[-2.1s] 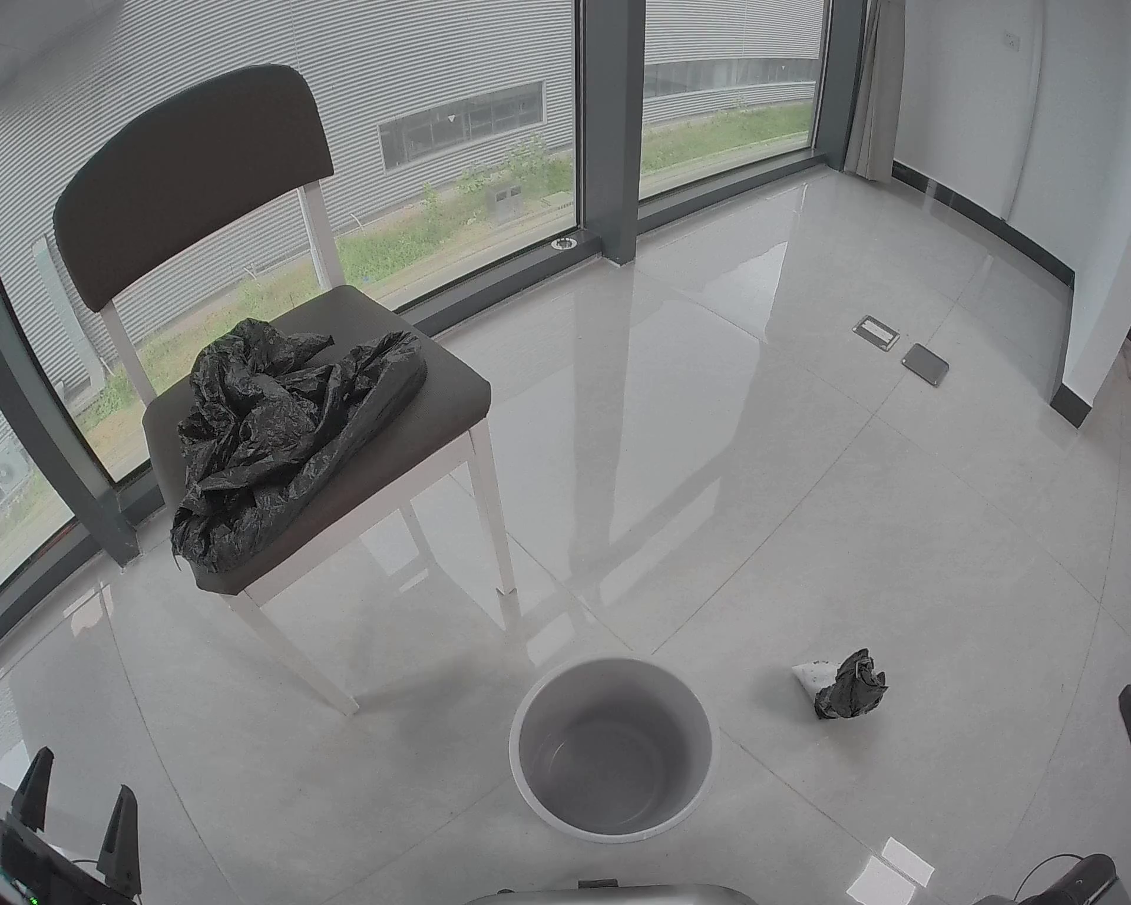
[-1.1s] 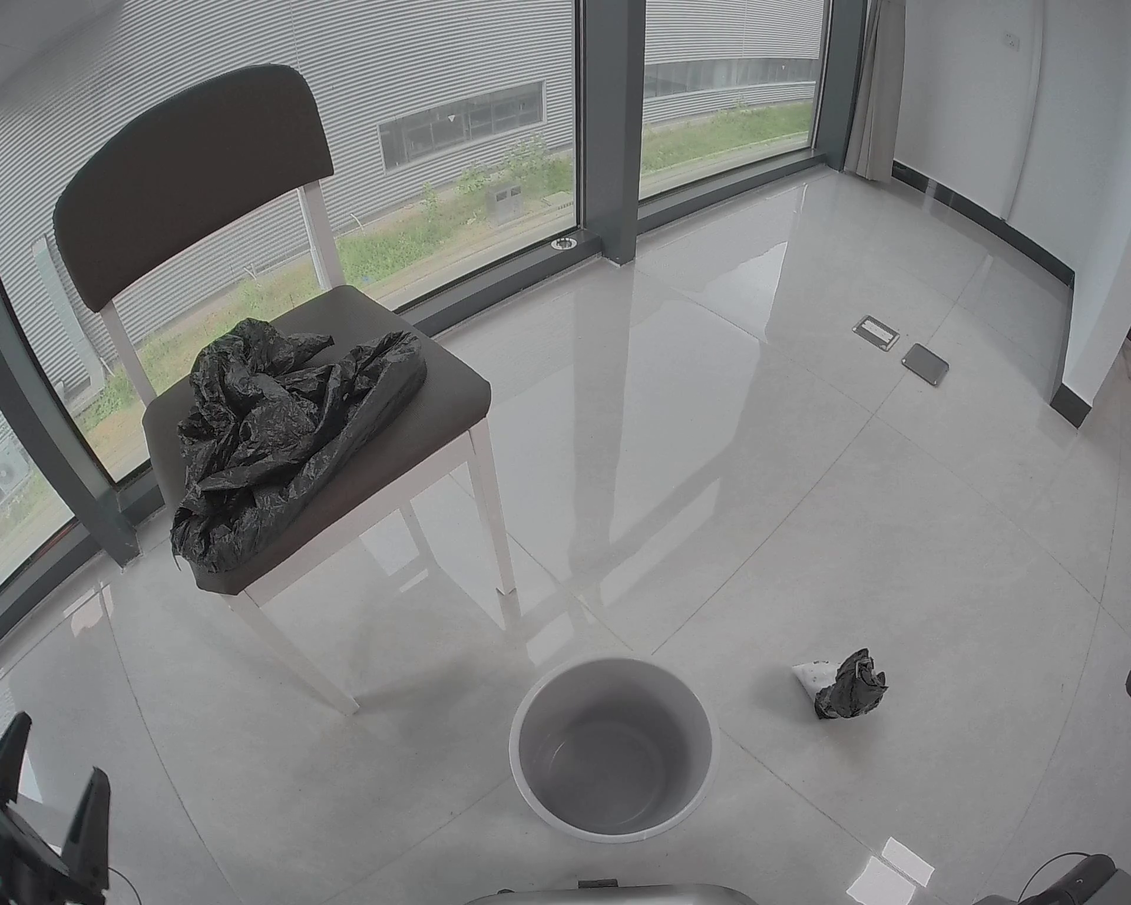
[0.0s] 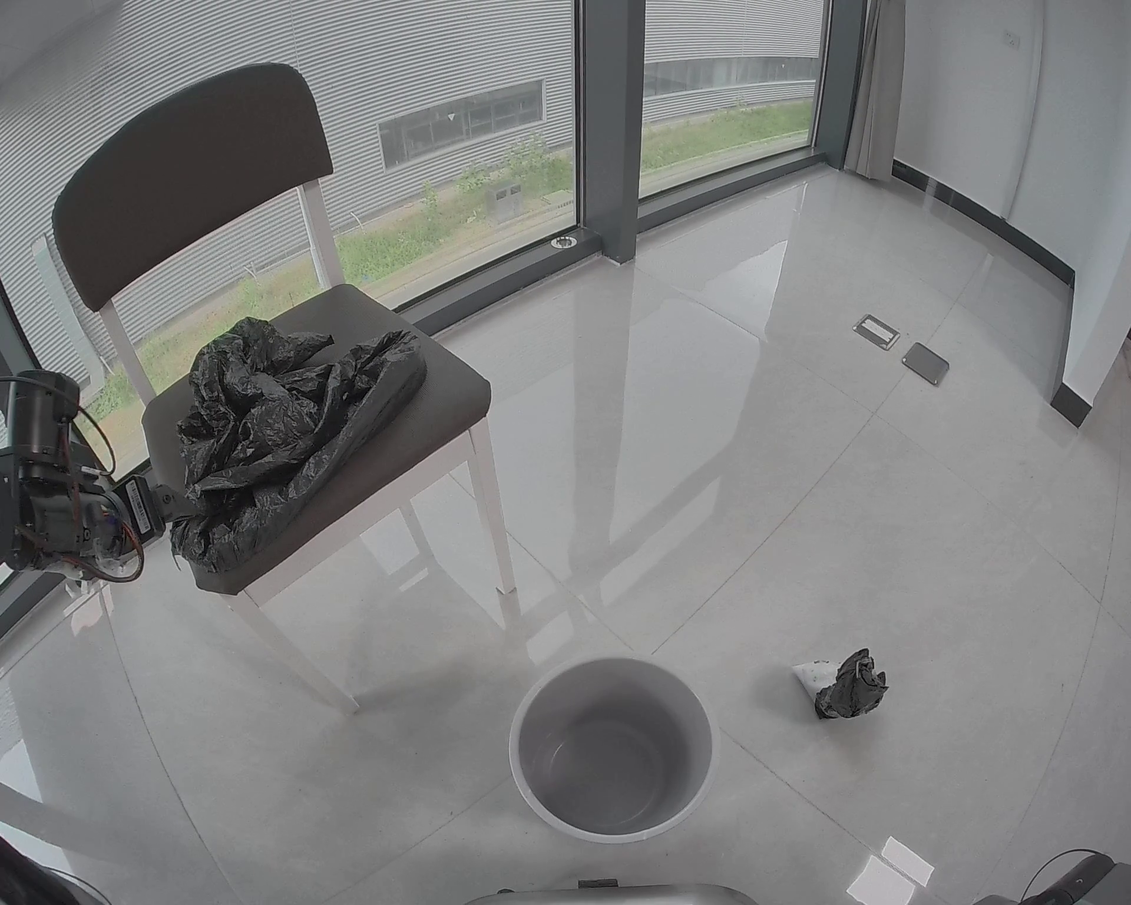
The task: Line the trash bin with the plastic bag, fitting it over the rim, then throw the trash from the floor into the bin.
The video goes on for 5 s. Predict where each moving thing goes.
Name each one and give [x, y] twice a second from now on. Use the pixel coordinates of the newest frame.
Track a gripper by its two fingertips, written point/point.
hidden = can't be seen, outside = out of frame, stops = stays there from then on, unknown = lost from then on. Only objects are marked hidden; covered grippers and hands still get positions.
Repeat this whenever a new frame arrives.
black plastic bag: [286, 435] [286, 435] [286, 435] [287, 430] [301, 399] [344, 444] [359, 426] [363, 394] [351, 391] [326, 379] [301, 367]
robot's left gripper: [121, 558]/[188, 516] [146, 575]/[208, 530] [168, 573]/[229, 529] [199, 558]/[203, 556] [238, 436]/[242, 433] [245, 322]/[250, 317] [244, 244]/[249, 238] [253, 203]/[259, 197] [230, 187]/[235, 180] [203, 175]/[208, 167] [183, 154]/[187, 146]
robot's right gripper: outside outside outside outside [1129, 567]/outside [1008, 571]/[1070, 507] [799, 596]/[896, 546] [613, 571]/[728, 529] [502, 632]/[621, 583] [485, 605]/[600, 564] [443, 590]/[553, 561]

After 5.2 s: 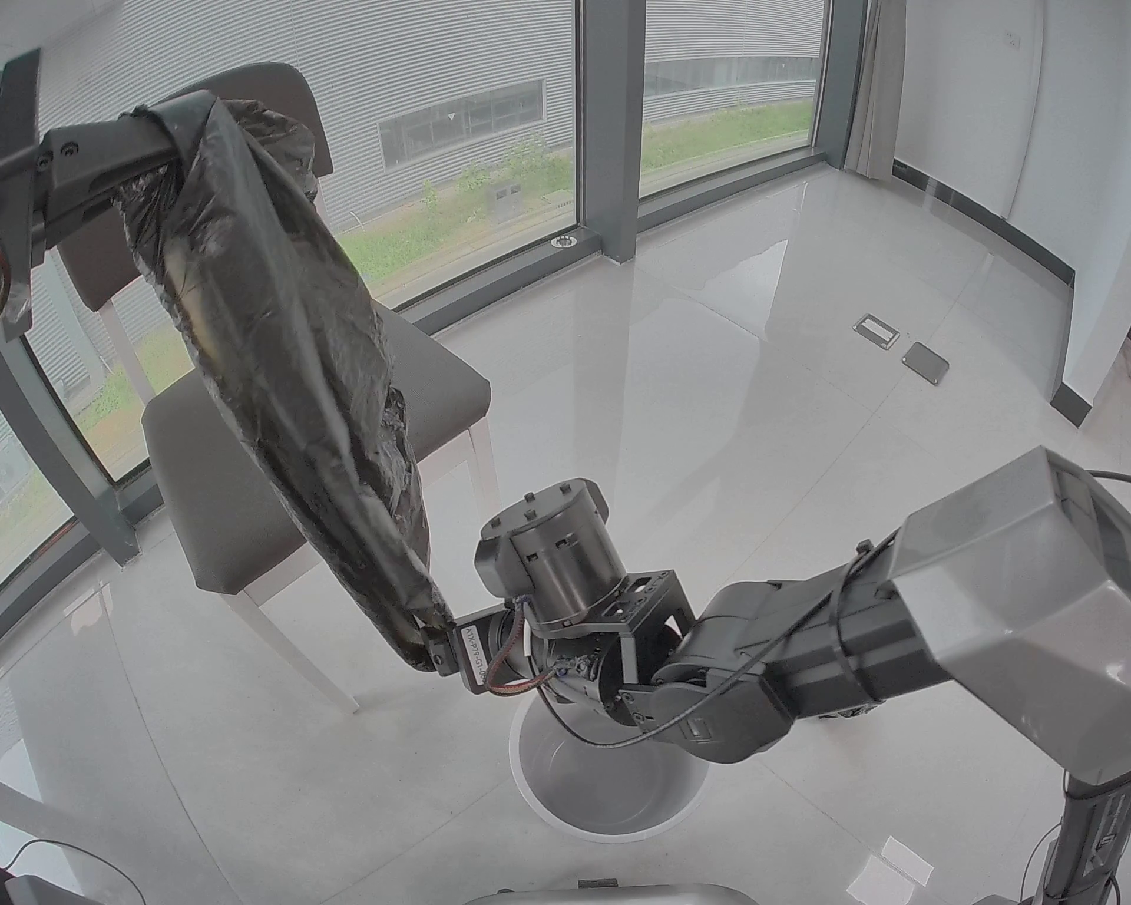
black plastic bag: [292, 362] [323, 392] [470, 574] [574, 731] [604, 792] [652, 776] [680, 768] [671, 760] [650, 745] [631, 744] [627, 748]
robot's left gripper: [175, 147]/[179, 139] [181, 205]/[185, 197] [228, 412]/[234, 411] [327, 699]/[333, 702] [388, 752]/[395, 756] [486, 703]/[493, 705] [532, 706]/[539, 708] [517, 692]/[523, 693] [518, 701]/[524, 702] [506, 680]/[512, 681] [510, 698]/[515, 700]
robot's right gripper: [439, 613]/[544, 583] [508, 602]/[513, 600] [678, 698]/[683, 695] [859, 807]/[863, 803] [810, 786]/[814, 783] [811, 766]/[814, 764] [843, 760]/[846, 758] [843, 742]/[846, 739] [779, 706]/[783, 704] [765, 723]/[768, 722] [756, 730]/[760, 729]

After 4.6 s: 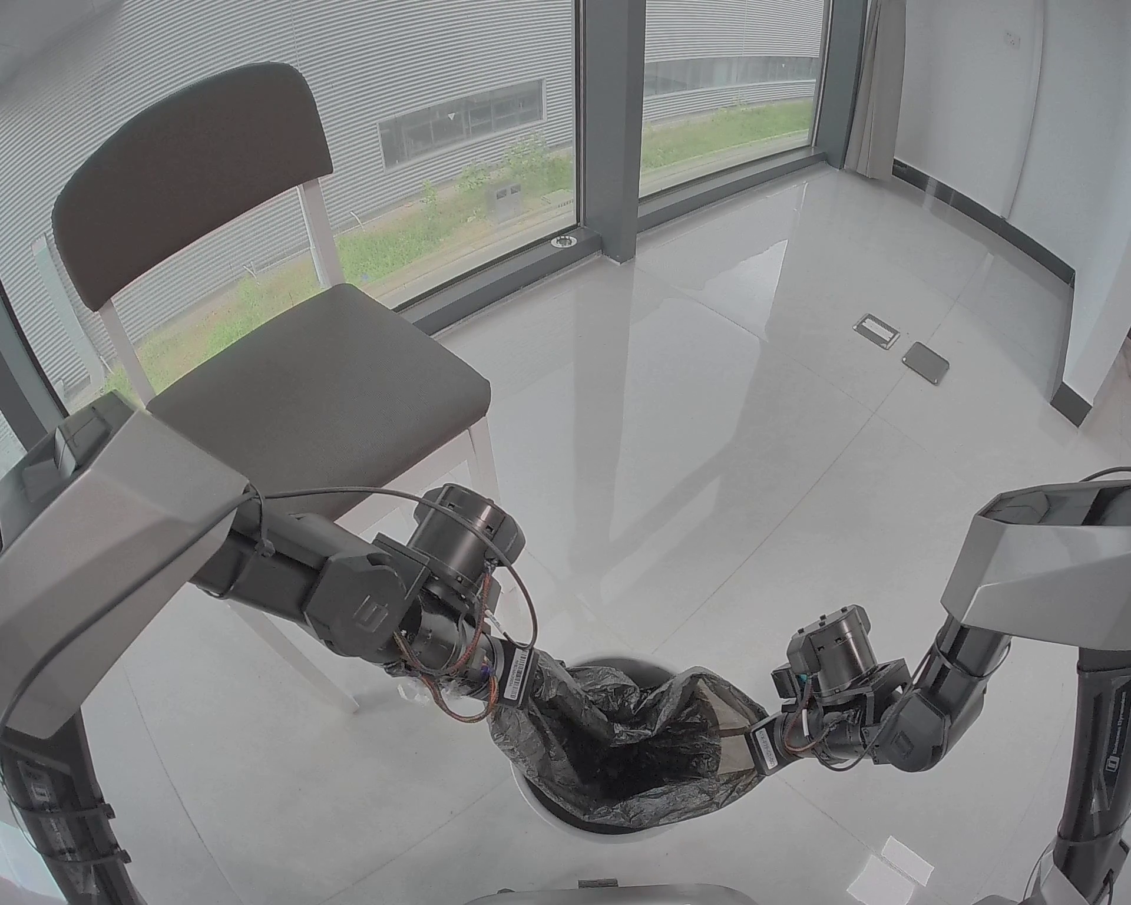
black plastic bag: [627, 744] [627, 749] [622, 749] [613, 752] [609, 756] [605, 758] [604, 758] [605, 757] [609, 748] [618, 728] [614, 728]
robot's left gripper: [502, 683]/[507, 684] [510, 699]/[515, 701] [497, 707]/[502, 709] [477, 719]/[482, 721] [432, 695]/[529, 726] [414, 669]/[514, 697] [411, 662]/[512, 689] [413, 657]/[515, 684] [410, 658]/[514, 680] [396, 666]/[503, 691] [402, 670]/[511, 694]
robot's right gripper: [760, 722]/[764, 720] [756, 731]/[760, 729] [721, 749]/[792, 712] [699, 749]/[768, 704] [686, 742]/[753, 693] [623, 748]/[687, 692] [626, 758]/[689, 700] [635, 731]/[651, 716] [631, 677]/[634, 674] [642, 601]/[645, 598] [639, 579]/[647, 575]

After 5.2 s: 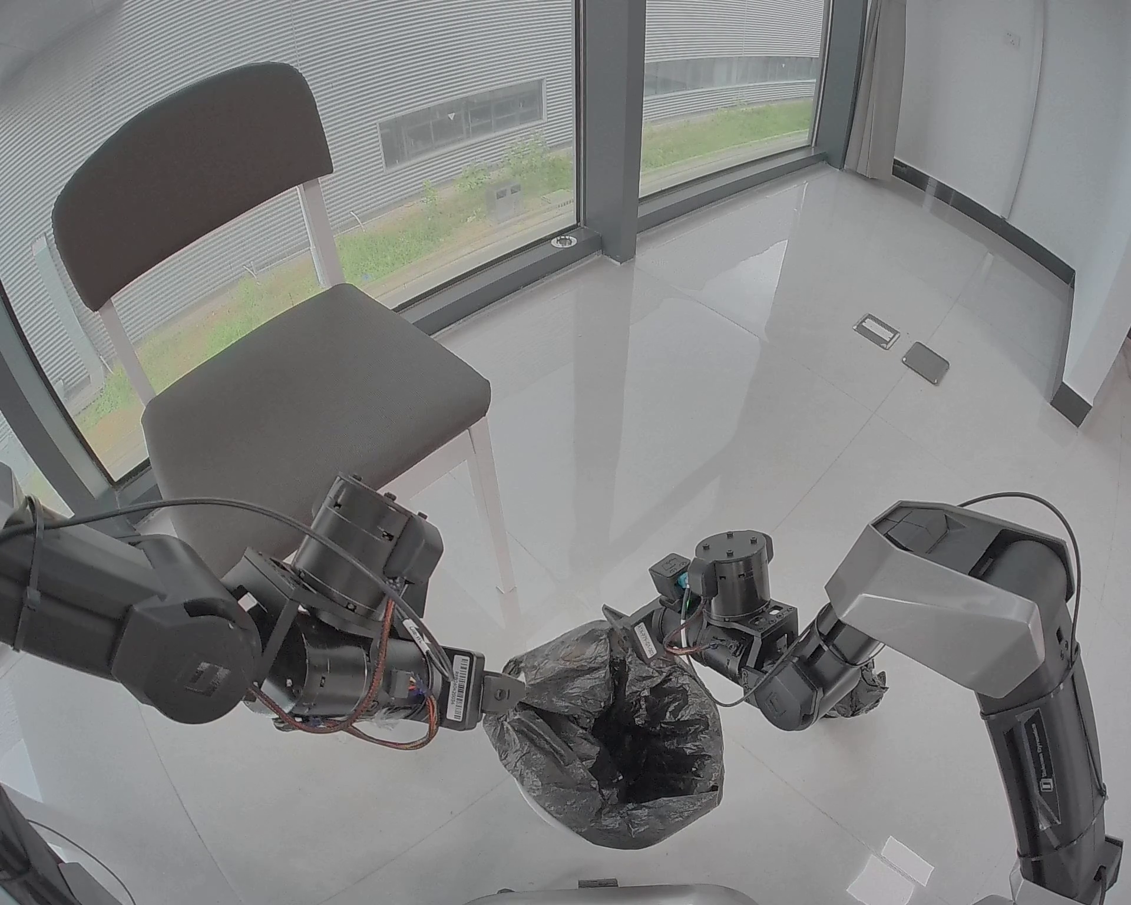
robot's left gripper: [404, 671]/[513, 696] [431, 696]/[537, 729] [469, 703]/[566, 735] [470, 686]/[559, 721] [465, 677]/[550, 716] [478, 687]/[554, 720] [493, 706]/[497, 708] [469, 690]/[473, 692] [430, 676]/[514, 712] [468, 715]/[552, 758] [479, 723]/[557, 760]
robot's right gripper: [616, 596]/[669, 563] [613, 620]/[685, 574] [638, 622]/[713, 571] [653, 611]/[731, 559] [653, 606]/[731, 554] [654, 603]/[732, 551] [656, 599]/[734, 548] [665, 601]/[742, 551] [672, 607]/[748, 558] [675, 618]/[751, 569] [676, 618]/[752, 568]

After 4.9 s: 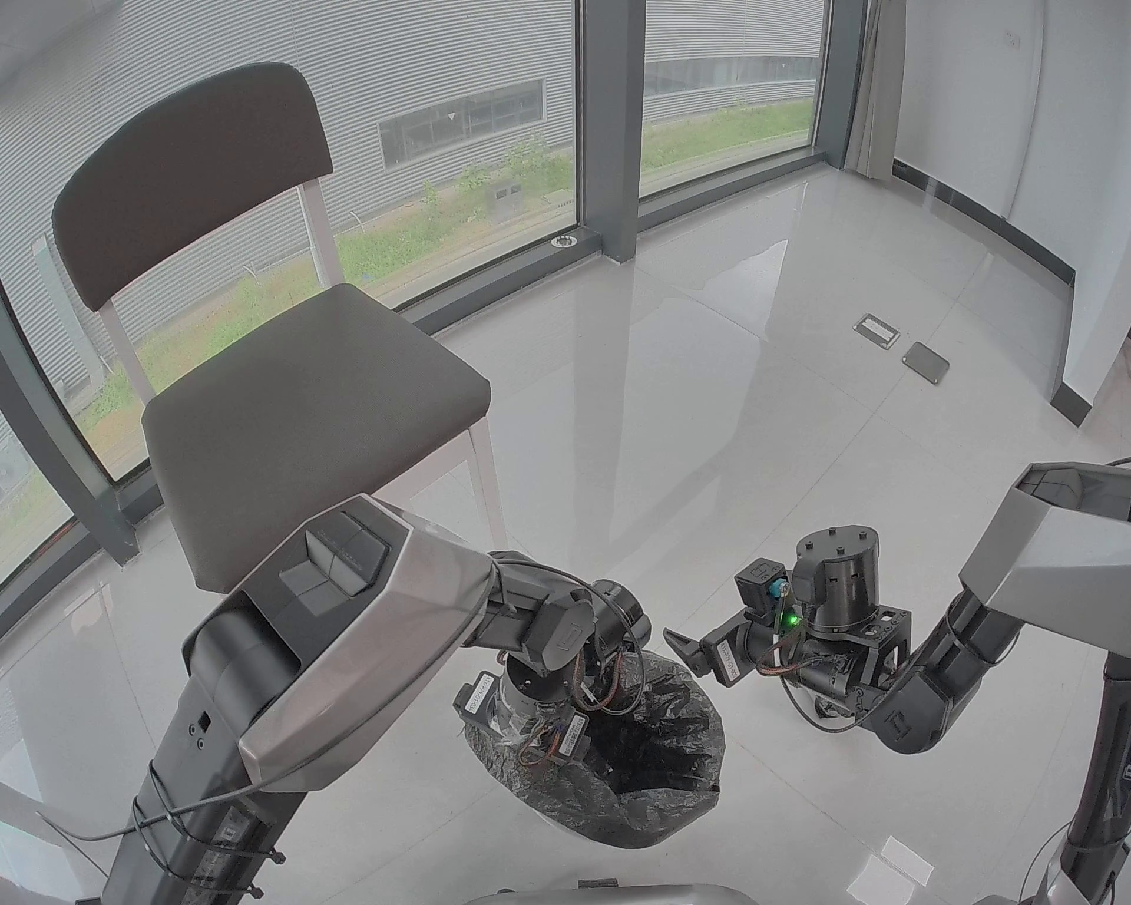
robot's left gripper: [473, 720]/[557, 760] [514, 743]/[517, 745] [470, 760]/[474, 762] [501, 748]/[529, 761] [478, 717]/[575, 758] [379, 621]/[492, 654] [305, 596]/[424, 625] [276, 594]/[395, 622] stops
robot's right gripper: [676, 619]/[752, 569] [675, 618]/[751, 568] [671, 618]/[748, 568] [673, 616]/[749, 566] [670, 633]/[745, 580] [587, 705]/[657, 641] [567, 762]/[628, 699] [544, 778]/[604, 714] [545, 797]/[601, 733] [560, 771]/[562, 768] [527, 795]/[529, 792]

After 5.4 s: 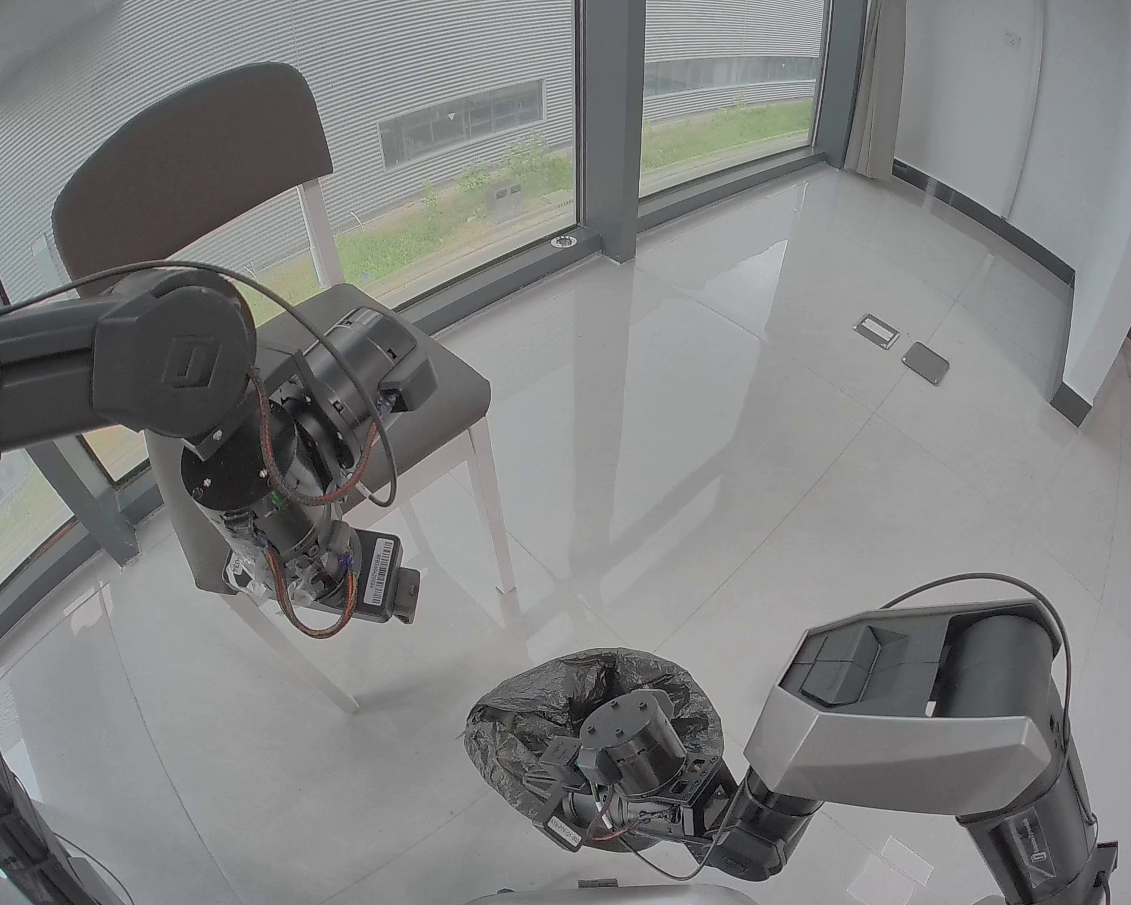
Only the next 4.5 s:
robot's left gripper: [275, 594]/[395, 623] [278, 607]/[399, 639] [277, 605]/[398, 638] [279, 602]/[400, 635] [280, 605]/[401, 638] [282, 606]/[404, 640] [282, 605]/[404, 639] [281, 599]/[405, 631] [294, 590]/[418, 618] [294, 609]/[417, 636]
robot's right gripper: [530, 769]/[532, 766] [513, 798]/[570, 732] [531, 824]/[584, 759] [552, 789]/[555, 786] [523, 798]/[525, 795] [507, 834]/[514, 824] [480, 811]/[543, 743] [692, 644]/[766, 600] [822, 621]/[885, 597] [857, 636]/[916, 619]

